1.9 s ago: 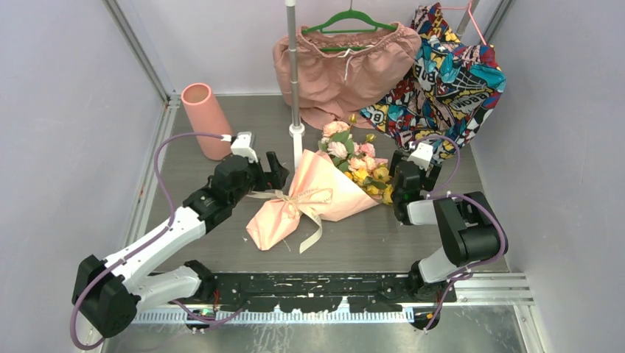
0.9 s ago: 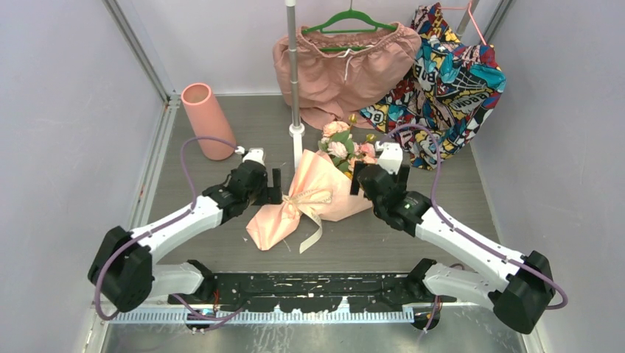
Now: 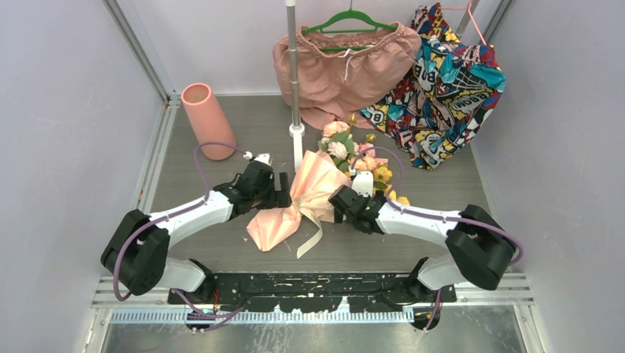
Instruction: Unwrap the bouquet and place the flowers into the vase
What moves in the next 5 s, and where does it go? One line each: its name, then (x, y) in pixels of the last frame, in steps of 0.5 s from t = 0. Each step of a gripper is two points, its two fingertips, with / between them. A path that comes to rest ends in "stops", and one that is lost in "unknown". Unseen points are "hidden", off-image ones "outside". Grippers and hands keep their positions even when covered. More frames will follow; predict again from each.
peach wrapping paper: (305, 198) (308, 194) (317, 193) (327, 189) (333, 186) stops
pink and yellow flowers: (352, 162) (349, 149) (343, 140) (346, 137) stops
cream ribbon: (304, 210) (316, 208) (329, 196) (335, 192) (329, 195) (323, 198) stops
robot's left gripper: (264, 202)/(290, 200) (277, 211)/(301, 208) (298, 213)/(322, 212) (311, 206)/(334, 205) (301, 191)/(326, 195) (269, 192)/(295, 194) (287, 189)/(313, 189) (292, 183)/(317, 183) (312, 169)/(335, 166) (326, 171)/(345, 163) (322, 179)/(340, 170)
robot's right gripper: (344, 213)/(372, 214) (344, 189)/(371, 193) (345, 171)/(372, 174) (363, 145)/(392, 153) (344, 167)/(375, 167) (348, 182)/(370, 182) (343, 201)/(367, 201) (357, 201)/(357, 201) (350, 193)/(362, 194) (347, 204)/(362, 204) (349, 203)/(354, 203)

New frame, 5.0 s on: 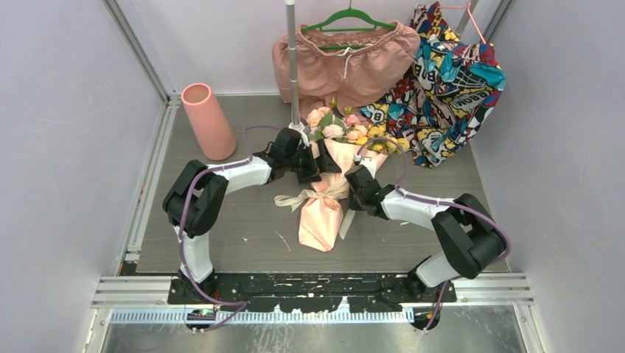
peach wrapping paper: (334, 186) (334, 188) (334, 188) (334, 188) (334, 186) (329, 189) (324, 191) stops
cream ribbon: (319, 199) (327, 194) (351, 184) (375, 185) (364, 205) (361, 206) (360, 205) (359, 204) (359, 204) (358, 204) (349, 204)
robot's left gripper: (321, 179)/(340, 170) (318, 183)/(337, 174) (317, 183)/(336, 174) (317, 183)/(336, 175) (309, 172)/(330, 166) (285, 182)/(305, 177) (290, 188)/(303, 176) (293, 190)/(299, 172) (302, 184)/(305, 169) (305, 177)/(305, 177) (268, 160)/(268, 160)
robot's right gripper: (351, 202)/(353, 202) (360, 195)/(360, 195) (406, 169)/(407, 169) (462, 167)/(462, 167) (394, 174)/(417, 181) (349, 176)/(349, 176) (324, 177)/(324, 177) stops

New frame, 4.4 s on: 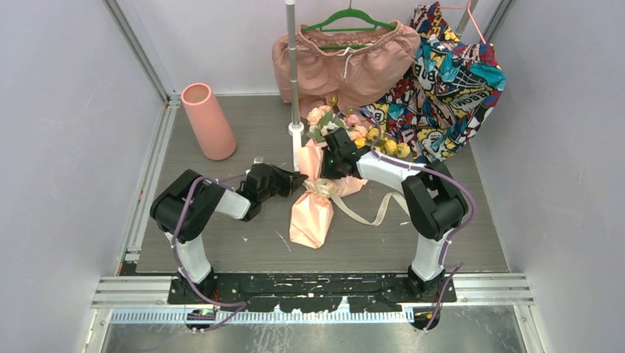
peach wrapping paper: (321, 190) (321, 190) (321, 190) (322, 189) (329, 184) stops
cream ribbon: (359, 204) (350, 204) (341, 204) (335, 205) (340, 206) stops
robot's left gripper: (306, 176)/(306, 176) (281, 160)/(281, 160) (197, 165)/(198, 164) (230, 196)/(253, 188) (278, 226)/(302, 227) (308, 217)/(330, 219) (305, 224)/(329, 226) (282, 214)/(306, 218) (271, 220)/(296, 224) (273, 222)/(298, 226) (287, 222)/(311, 227)
robot's right gripper: (322, 176)/(322, 176) (322, 177)/(322, 177) (321, 178)/(321, 178) (323, 174)/(323, 174) (340, 181)/(340, 181) (343, 196)/(343, 196) (347, 186)/(347, 186) (328, 196)/(338, 195) (326, 189)/(333, 188) stops

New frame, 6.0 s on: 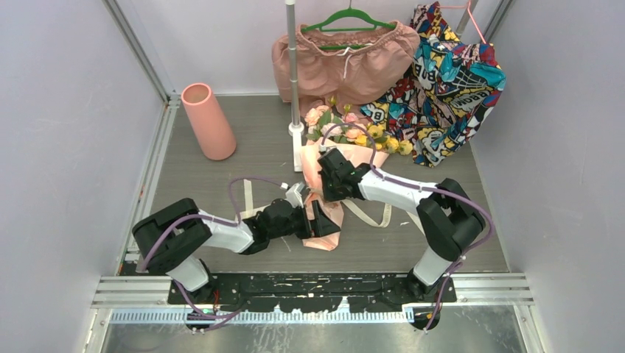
cream ribbon: (342, 206) (343, 200) (347, 179) (379, 141) (409, 167) (407, 207) (406, 215) (410, 214) (414, 212) stops
robot's left gripper: (323, 229)/(339, 228) (327, 229)/(342, 226) (327, 229)/(341, 225) (324, 230)/(339, 226) (324, 231)/(339, 227) (324, 232)/(338, 228) (320, 229)/(336, 226) (317, 228)/(332, 226) (312, 225)/(327, 225) (297, 217)/(316, 220) (278, 212)/(303, 214)
robot's right gripper: (327, 198)/(327, 198) (330, 179)/(330, 179) (349, 140)/(349, 140) (428, 64)/(428, 64) (482, 86)/(482, 86) (389, 186)/(389, 186) (366, 211)/(379, 213) (364, 203)/(364, 203) (397, 201)/(397, 201) (409, 191)/(410, 192) (357, 176)/(369, 179)

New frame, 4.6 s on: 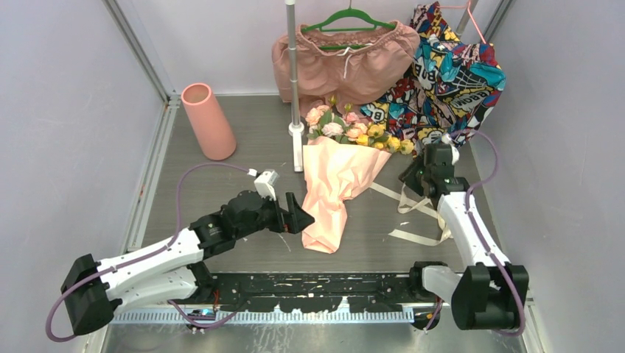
peach wrapping paper: (337, 182) (331, 187) (324, 189) (328, 186) (329, 186) (330, 185) (329, 186) (329, 187) (330, 185) (333, 187) (341, 192)
robot's left gripper: (292, 215)/(313, 218) (275, 211)/(300, 213) (270, 212)/(295, 213) (270, 214)/(295, 216) (272, 214)/(296, 216) (270, 213)/(294, 215) (269, 214)/(294, 215) (235, 208)/(261, 200) (231, 222)/(256, 212) (231, 223)/(256, 213) (239, 224)/(264, 215)
robot's right gripper: (399, 177)/(407, 183) (357, 182)/(359, 183) (343, 187)/(344, 187) (365, 192)/(365, 192) (371, 191)/(371, 191) (404, 195)/(404, 195) (374, 172)/(381, 176) (305, 187)/(325, 185) (287, 189)/(306, 182) (306, 190)/(306, 190) (329, 183)/(329, 183)

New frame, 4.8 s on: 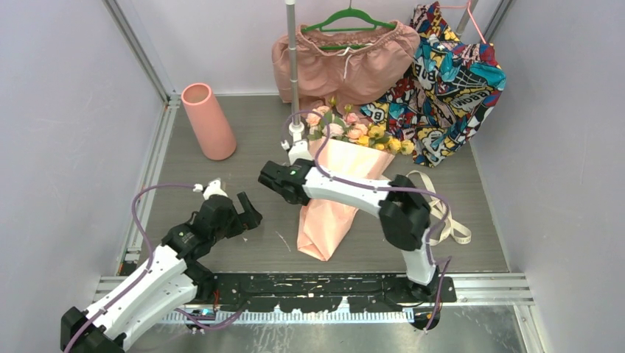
peach wrapping paper: (339, 190) (346, 196) (350, 198) (354, 199) (357, 199) (359, 200) (360, 199) (362, 194) (362, 185) (359, 187) (361, 191)
robot's left gripper: (235, 225)/(260, 215) (256, 220)/(279, 212) (276, 211)/(298, 206) (280, 212)/(302, 207) (302, 214)/(323, 213) (330, 247)/(350, 249) (343, 243)/(362, 241) (351, 223)/(368, 219) (353, 215)/(370, 212) (349, 218)/(368, 218) (326, 205)/(346, 208)
robot's right gripper: (319, 186)/(319, 186) (359, 198)/(359, 198) (386, 210)/(396, 213) (387, 211)/(397, 215) (396, 220)/(396, 220) (397, 224)/(397, 224) (399, 226)/(399, 226) (401, 220)/(401, 220) (404, 201)/(405, 201) (408, 189)/(418, 194) (373, 196)/(376, 198)

